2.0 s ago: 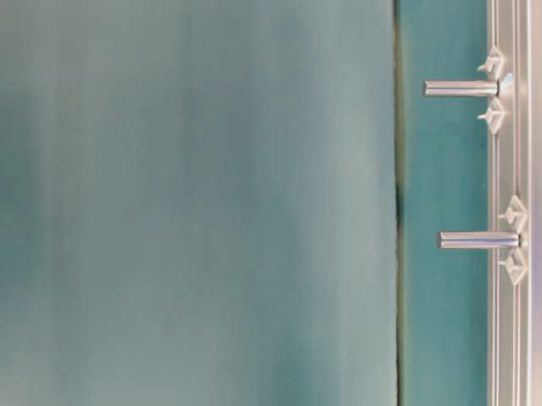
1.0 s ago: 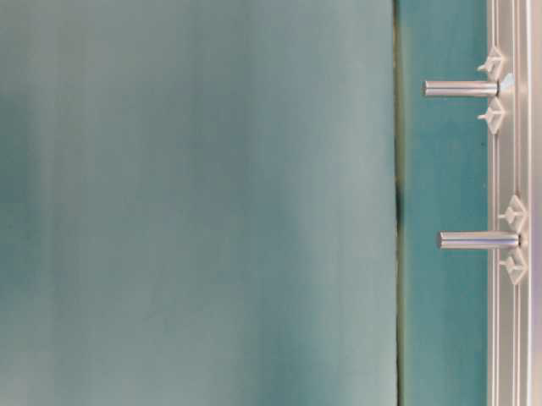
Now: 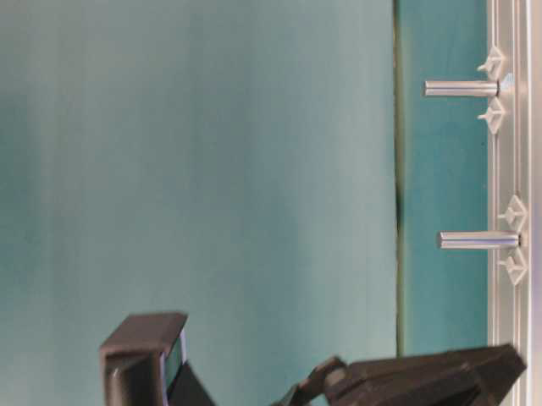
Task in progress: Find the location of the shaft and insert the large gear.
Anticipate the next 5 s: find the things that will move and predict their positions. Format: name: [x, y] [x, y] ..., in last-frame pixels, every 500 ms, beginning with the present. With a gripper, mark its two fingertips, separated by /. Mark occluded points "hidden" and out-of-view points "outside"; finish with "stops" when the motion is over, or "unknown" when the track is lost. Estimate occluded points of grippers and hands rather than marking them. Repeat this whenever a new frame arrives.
robot's left gripper: [493, 357]/[496, 360] [540, 335]/outside outside outside outside outside outside outside outside outside outside

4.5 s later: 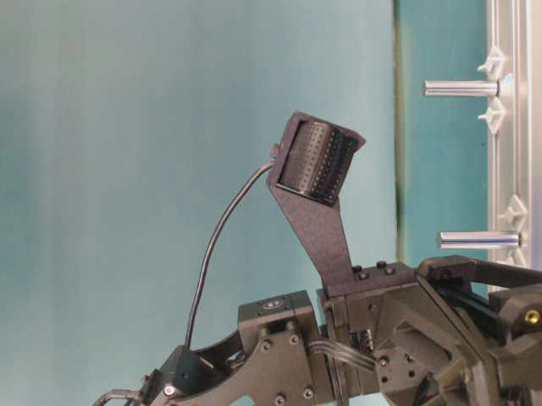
large blue gear: hidden hidden hidden [538, 249] [511, 228] [458, 209] [405, 183] [369, 156] [359, 116] [381, 81] [403, 73]
robot's left gripper: outside outside outside outside [450, 202]/[507, 230] [383, 181]/[421, 205] [349, 164]/[378, 178] [311, 142]/[333, 152] [315, 103]/[340, 106] [333, 72]/[362, 72] [356, 63]/[387, 59]

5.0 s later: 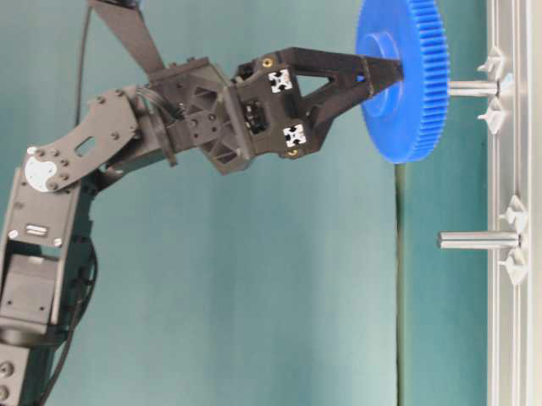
large blue gear: [402, 73] [405, 80] [408, 87] [411, 92] [426, 83] [422, 86] [422, 87] [422, 87] [422, 87] [459, 87] [481, 86]
robot's left gripper: [356, 63]/[386, 59] [372, 73]/[403, 69] [368, 86]/[397, 82] [369, 88]/[398, 83] [384, 70]/[418, 69] [375, 86]/[405, 83] [374, 87]/[404, 84] [375, 88]/[405, 85] [372, 89]/[409, 84] [359, 80]/[393, 75] [354, 79]/[387, 75]

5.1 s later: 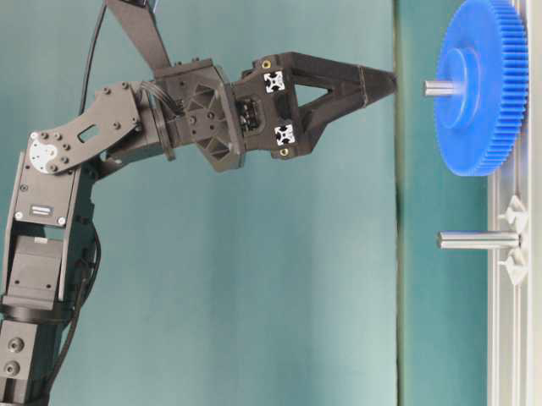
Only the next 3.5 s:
robot's left gripper: [354, 79]/[386, 75] [355, 78]/[387, 70] [312, 82]/[336, 69] [285, 102]/[303, 83] [256, 119]/[265, 97] [243, 142]/[246, 121] [234, 163]/[235, 148] [239, 174]/[241, 162]

